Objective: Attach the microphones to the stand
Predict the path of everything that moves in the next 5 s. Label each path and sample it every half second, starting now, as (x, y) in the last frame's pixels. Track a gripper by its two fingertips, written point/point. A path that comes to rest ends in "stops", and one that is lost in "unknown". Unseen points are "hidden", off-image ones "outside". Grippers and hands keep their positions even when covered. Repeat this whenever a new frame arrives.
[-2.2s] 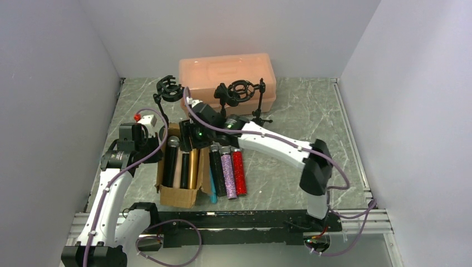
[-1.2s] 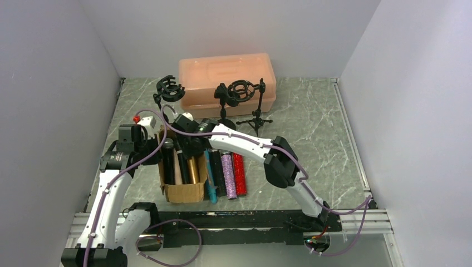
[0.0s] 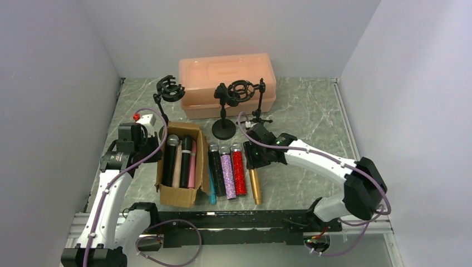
robot's right gripper: (248, 166)/(255, 164) (243, 162)/(254, 160) (217, 151)/(229, 147) (175, 156)/(188, 150) (179, 165)/(190, 158) (179, 154)/(180, 154) (196, 136)/(196, 135) (180, 151)/(189, 147) (176, 158)/(189, 153) (180, 163)/(192, 158) (179, 161)/(186, 158)

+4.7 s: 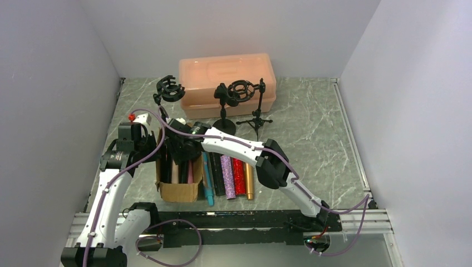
black microphone with white ring: (184, 159) (182, 158) (181, 154) (216, 146) (250, 161) (257, 165) stops
robot's right gripper: (178, 163)/(190, 157) (178, 161)/(185, 158) (176, 154)/(183, 150) (203, 132)/(210, 129) (252, 161)/(259, 159) (253, 158)/(260, 157) (252, 152)/(264, 152) (242, 144)/(255, 143) (172, 144)/(186, 140) (163, 156)/(176, 152) (166, 156)/(172, 154)

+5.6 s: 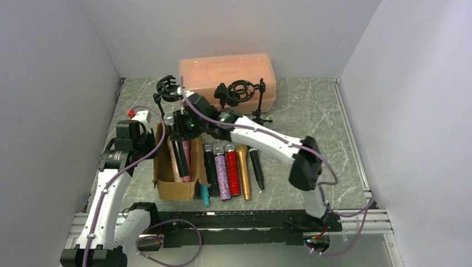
black microphone with silver head: (177, 147) (222, 152) (268, 157) (267, 160) (266, 162) (268, 162) stops
peach microphone: (175, 159) (175, 159) (175, 159) (175, 159) (176, 159) (176, 159) (176, 159) (175, 159) (172, 155) (181, 144) (249, 153)
robot's right gripper: (173, 138)/(179, 136) (231, 142)/(237, 141) (265, 152)/(271, 152) (267, 155)/(273, 155) (260, 150)/(270, 150) (205, 143)/(216, 140) (170, 157)/(180, 152) (170, 161)/(180, 157) (170, 158)/(177, 155) (170, 134)/(176, 132) (246, 148)/(252, 147)

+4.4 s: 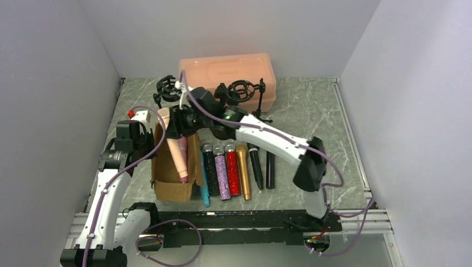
cardboard box: (176, 161) (176, 161) (176, 161) (176, 161) (176, 160) (176, 160) (176, 160) (176, 159) (175, 159) (169, 157) (152, 150)
peach microphone: (173, 142) (246, 153) (270, 158) (282, 160) (280, 158) stops
pink microphone: (182, 158) (182, 158) (182, 158) (182, 158) (183, 157) (183, 157) (182, 157) (180, 156) (174, 149) (194, 137) (239, 142)
robot's left gripper: (155, 149)/(155, 149) (154, 149)/(154, 149) (154, 149)/(154, 149) (155, 149)/(155, 149) (155, 149)/(155, 149) (155, 148)/(155, 148) (154, 147)/(154, 147) (156, 150)/(156, 150) (155, 149)/(155, 149) (150, 148)/(150, 148) (130, 139)/(130, 139)
robot's right gripper: (166, 135)/(172, 133) (240, 145)/(247, 144) (278, 149)/(285, 151) (280, 151)/(288, 152) (272, 141)/(284, 143) (211, 141)/(223, 139) (173, 156)/(185, 151) (175, 163)/(186, 158) (173, 158)/(179, 156) (181, 124)/(187, 122) (247, 139)/(253, 138)

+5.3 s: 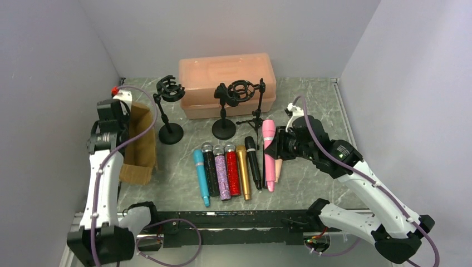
cardboard box: (137, 143) (129, 116) (130, 109) (123, 113) (121, 115) (120, 115) (118, 115) (116, 115) (116, 115) (119, 114) (120, 114)
pink microphone: (269, 155) (286, 163) (294, 157) (295, 154) (292, 153) stops
black round-base stand with shock mount: (169, 109) (169, 109) (169, 109) (169, 109) (169, 109) (169, 109) (169, 109) (170, 111) (172, 118) (170, 132) (172, 137)
robot's left gripper: (114, 129)/(114, 129) (106, 103)/(106, 103) (110, 96)/(112, 96) (108, 86)/(130, 88) (127, 79)/(147, 84) (143, 95)/(159, 102) (153, 93)/(169, 105) (158, 97)/(165, 104) (164, 105)/(168, 112) (163, 116)/(164, 124) (165, 124)/(166, 133)
robot's right gripper: (267, 150)/(273, 149) (286, 158)/(293, 158) (294, 151)/(301, 152) (297, 149)/(303, 150) (286, 145)/(299, 148) (285, 141)/(298, 144) (278, 133)/(291, 136) (272, 135)/(286, 137) (267, 139)/(280, 140) (235, 118)/(249, 117) (183, 107)/(197, 100)

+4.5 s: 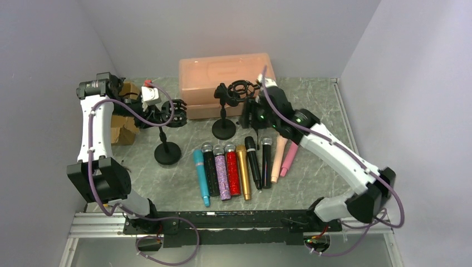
robot's left gripper: (162, 115)/(164, 123) (165, 124)/(166, 133) (165, 124)/(166, 133) (164, 119)/(166, 137) (141, 101)/(155, 119) (138, 102)/(155, 117) (134, 103)/(153, 115) (136, 109)/(155, 119) (124, 106)/(147, 112) (123, 104)/(145, 108) (127, 110)/(148, 113)
robot's right gripper: (239, 120)/(252, 120) (184, 105)/(197, 99) (179, 117)/(189, 108) (178, 119)/(181, 115) (177, 112)/(180, 110) (182, 109)/(186, 107) (185, 107)/(190, 105) (181, 110)/(198, 104) (226, 108)/(250, 107) (275, 137)/(295, 144) (288, 140)/(303, 147)

